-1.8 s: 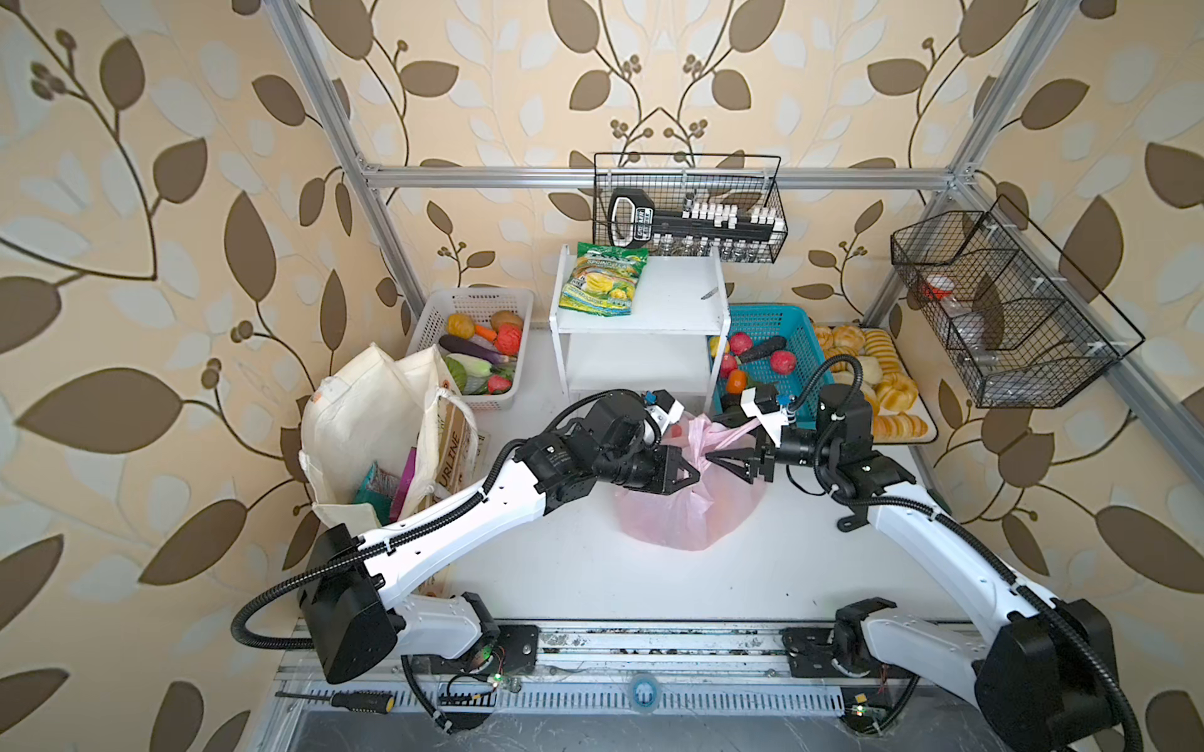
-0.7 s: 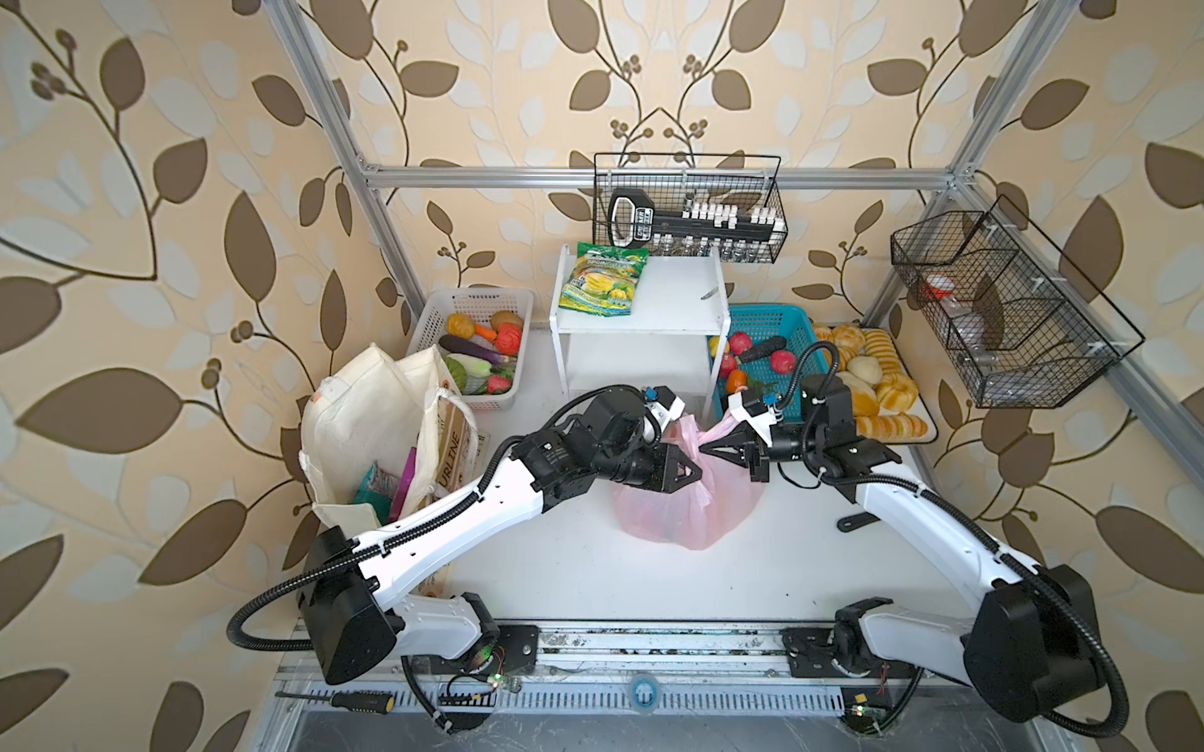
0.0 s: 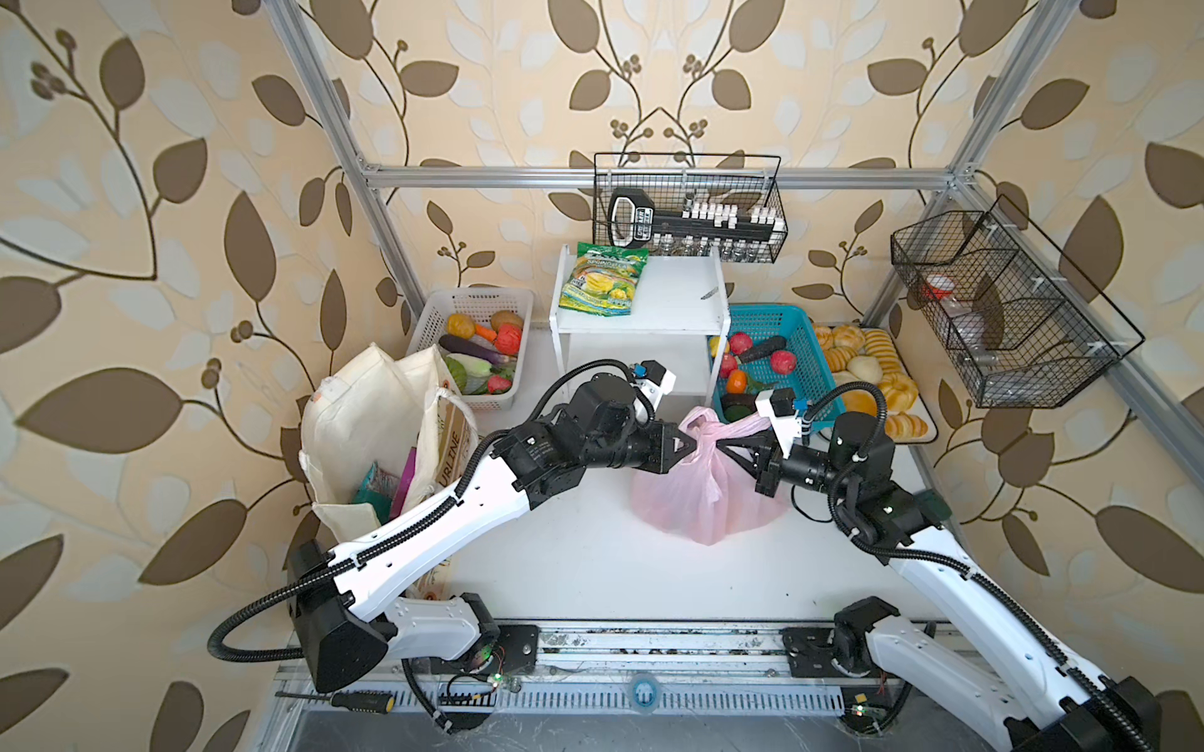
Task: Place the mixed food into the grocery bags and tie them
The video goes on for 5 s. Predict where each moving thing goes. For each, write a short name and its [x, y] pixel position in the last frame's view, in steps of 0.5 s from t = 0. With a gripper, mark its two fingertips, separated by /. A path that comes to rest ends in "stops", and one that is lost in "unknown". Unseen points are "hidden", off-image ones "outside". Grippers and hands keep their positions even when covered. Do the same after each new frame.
robot's left gripper: [695, 446]/[696, 446] [719, 452]/[719, 452] [730, 469]/[730, 469] [721, 468]/[721, 468] [721, 471]/[721, 471] [721, 472]/[721, 472] [719, 473]/[722, 473] [687, 452]/[724, 472] [694, 428]/[716, 480] [703, 429]/[712, 481] [709, 441]/[713, 464]

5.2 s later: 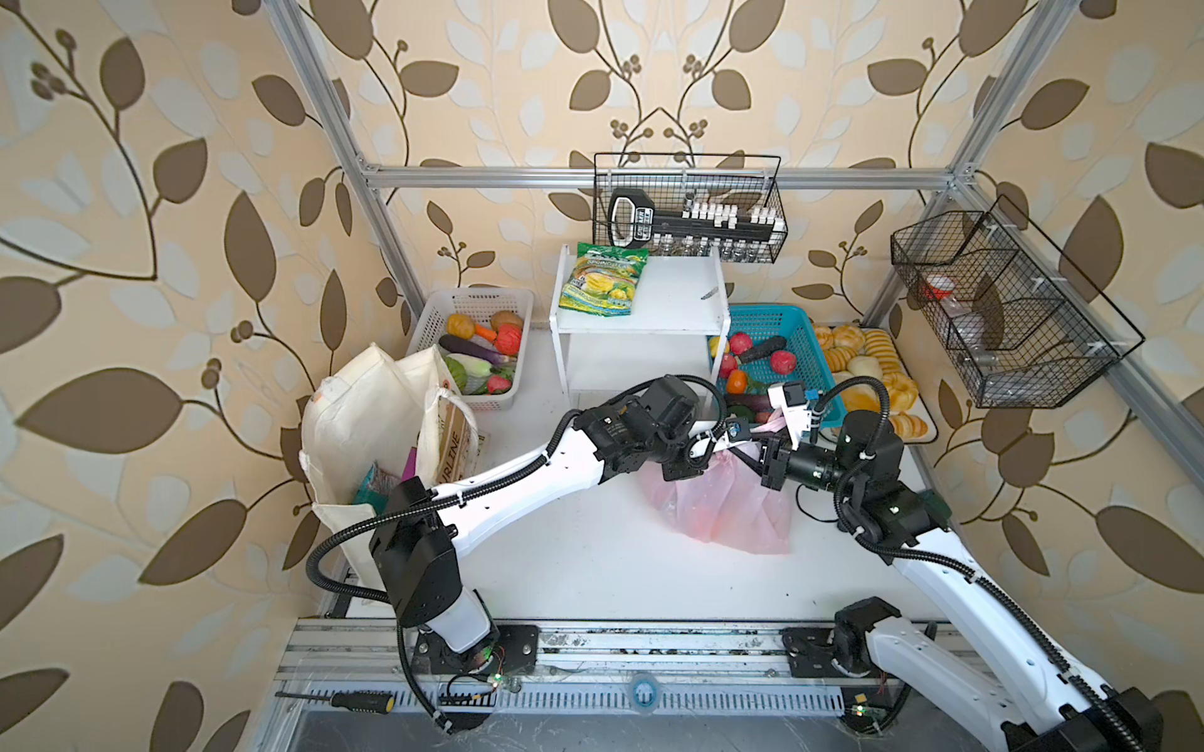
robot's right gripper: [723, 440]/[724, 439] [718, 469]/[726, 460] [705, 494]/[713, 477] [733, 499]/[756, 466] [783, 473]/[811, 453] [770, 425]/[771, 424] [729, 448]/[730, 446] [746, 432]/[747, 431] [719, 447]/[720, 447] [716, 440]/[720, 443] [708, 441]/[711, 444]

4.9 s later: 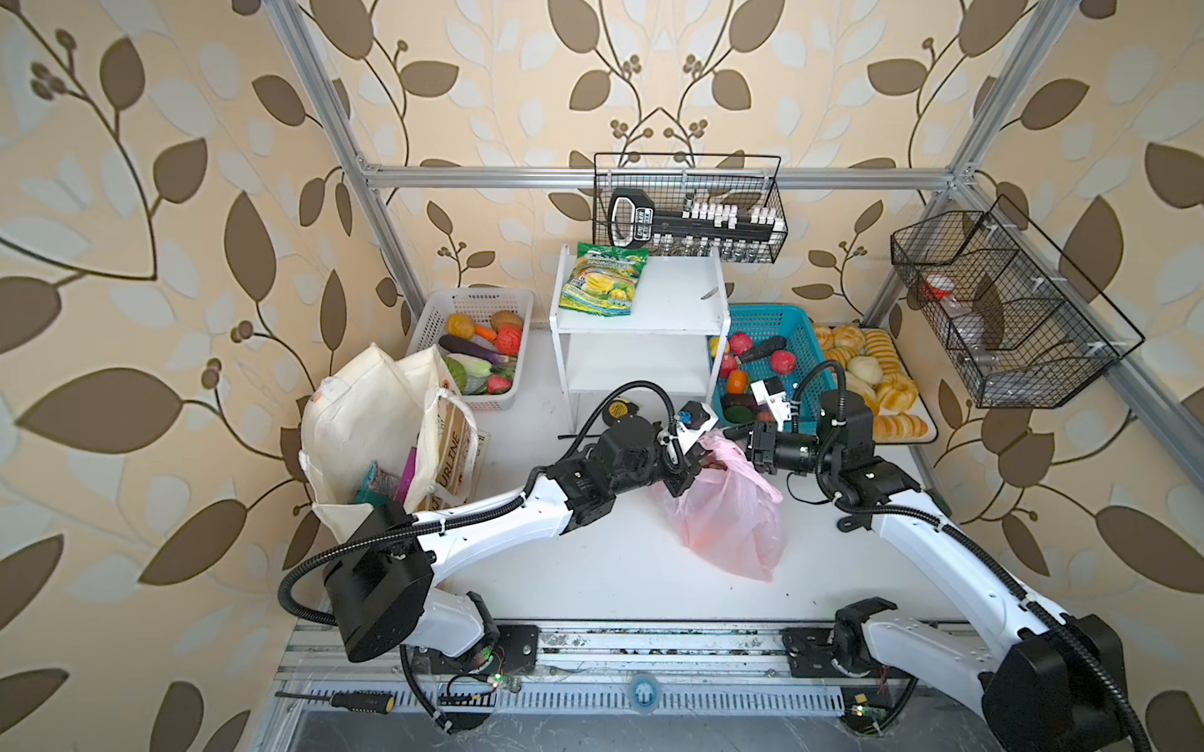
robot's left gripper: [715, 446]/[716, 447] [712, 449]/[712, 450] [708, 444]/[716, 455] [688, 432]/[711, 463] [741, 463]/[771, 475] [744, 486]/[777, 483] [695, 468]/[695, 468] [680, 479]/[681, 479] [701, 482]/[701, 482] [704, 485]/[704, 485] [709, 488]/[709, 488]
robot's right gripper: [709, 440]/[713, 444] [714, 443]/[714, 444] [717, 443]/[718, 443] [725, 439]/[726, 440] [728, 436]/[729, 436] [727, 436]/[728, 436] [742, 436]/[742, 437] [742, 446]/[742, 446] [736, 460]/[739, 461] [723, 452]/[732, 452] [696, 455]/[711, 455]

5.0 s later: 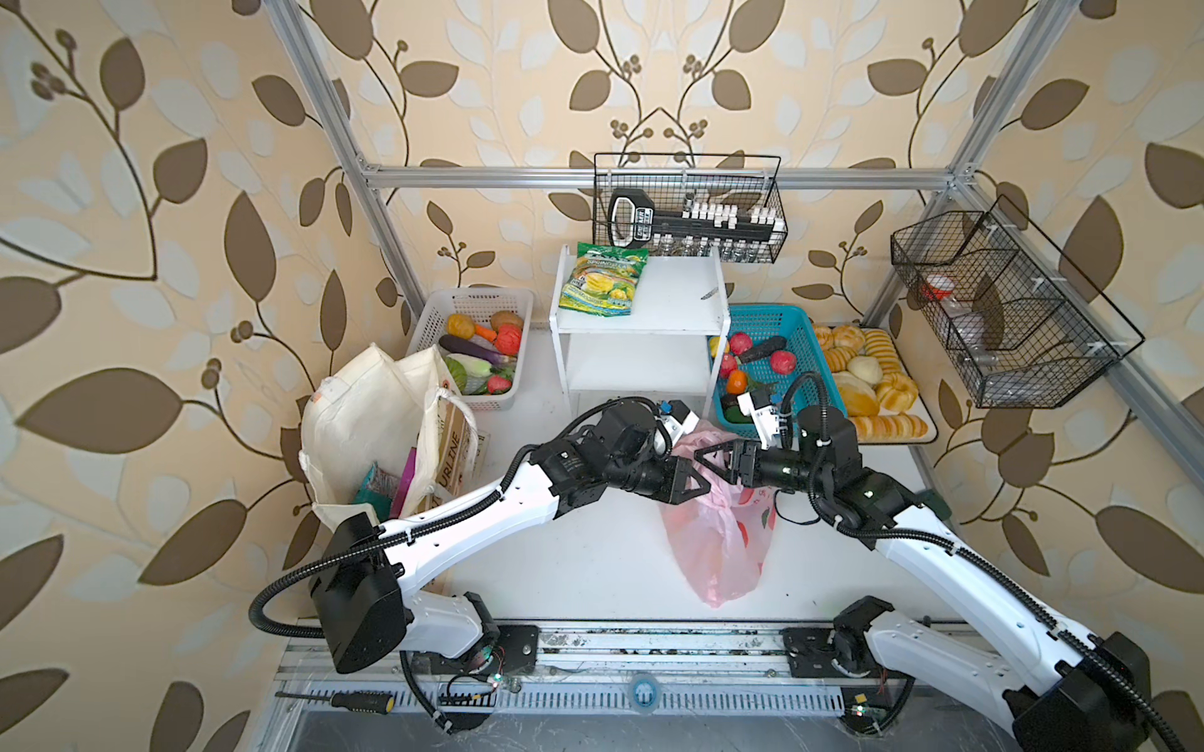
robot's left gripper: [709, 488]/[709, 488] [701, 487]/[716, 490] [661, 459]/[696, 472] [664, 411]/[698, 427] [681, 446]/[705, 454] [670, 438]/[703, 445] [638, 431]/[666, 431] [670, 427]/[671, 427] [668, 454]/[669, 454] [698, 463]/[698, 463] [710, 466]/[710, 465]
robot's right gripper: [696, 455]/[711, 455] [704, 454]/[705, 454] [704, 456]/[705, 456] [704, 457]/[705, 457] [703, 458]/[704, 458] [706, 456]/[707, 456] [706, 456]/[707, 456] [706, 455]/[706, 455] [705, 456]/[706, 456] [714, 452]/[727, 449] [762, 447]/[765, 447]

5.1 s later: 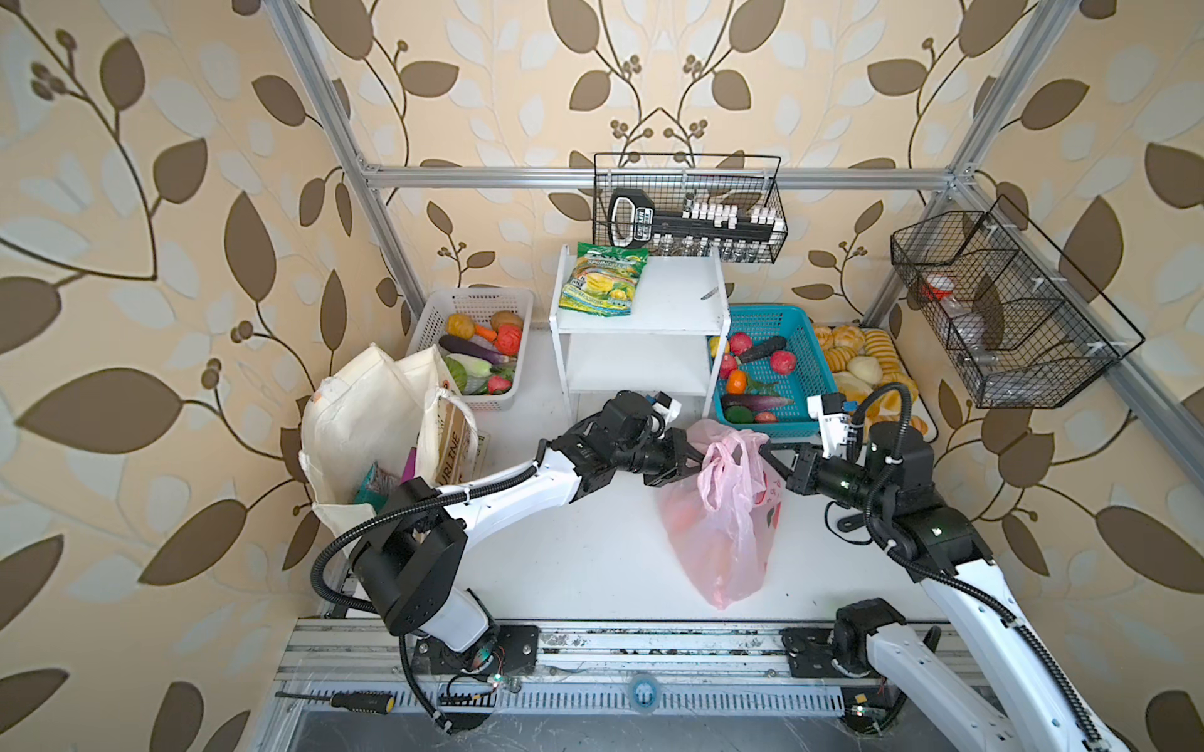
robot's left gripper: [711, 465]/[711, 465] [720, 466]/[720, 466] [732, 456]/[732, 456] [748, 462]/[748, 462] [756, 463]/[757, 463] [758, 460]/[758, 460] [762, 456]/[762, 456] [763, 458]/[763, 458] [764, 458]/[764, 457] [752, 471]/[764, 460] [716, 457]/[740, 451]
robot's right gripper: [759, 449]/[760, 449] [720, 468]/[727, 469] [724, 458]/[730, 464] [760, 450]/[767, 461] [757, 453]/[759, 457] [760, 463]/[764, 467] [768, 465]/[771, 469] [764, 450]/[768, 455] [763, 447]/[763, 448] [765, 450]/[766, 451] [763, 457]/[764, 457]

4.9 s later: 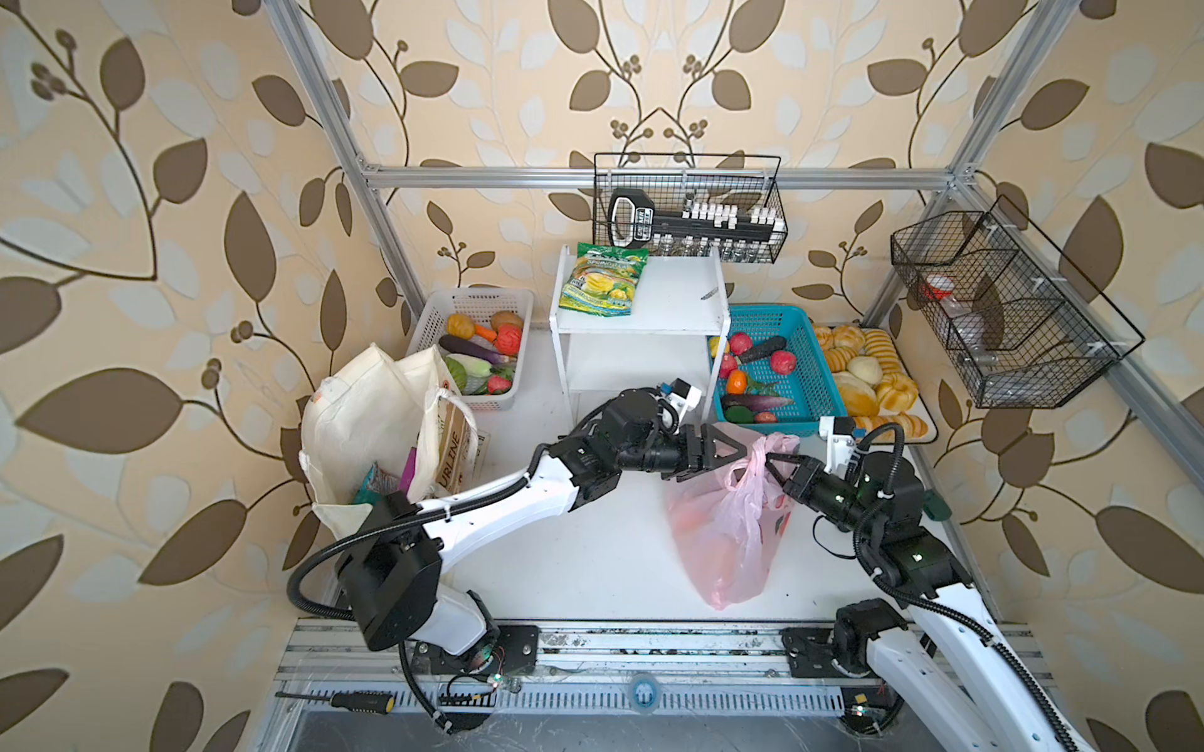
pink plastic bag: [730, 513] [730, 513] [730, 513] [728, 513] [724, 513] [709, 515] [687, 515] [665, 513] stops
robot's left gripper: [724, 461]/[746, 452] [716, 468]/[736, 471] [729, 478]/[730, 478] [683, 446]/[683, 446] [650, 457]/[651, 456] [597, 466]/[598, 466] [578, 492]/[579, 492] [531, 490]/[532, 490] [545, 474]/[575, 464] [544, 489]/[579, 480] [534, 482]/[578, 475]
robot's right gripper: [763, 457]/[764, 457] [764, 455]/[765, 456] [765, 455]/[765, 456] [792, 469]/[793, 470] [814, 478]/[815, 478] [800, 478]/[801, 478] [787, 498]/[788, 499] [824, 497]/[825, 498] [756, 473]/[773, 480] [708, 499]/[724, 496] [723, 485]/[724, 485]

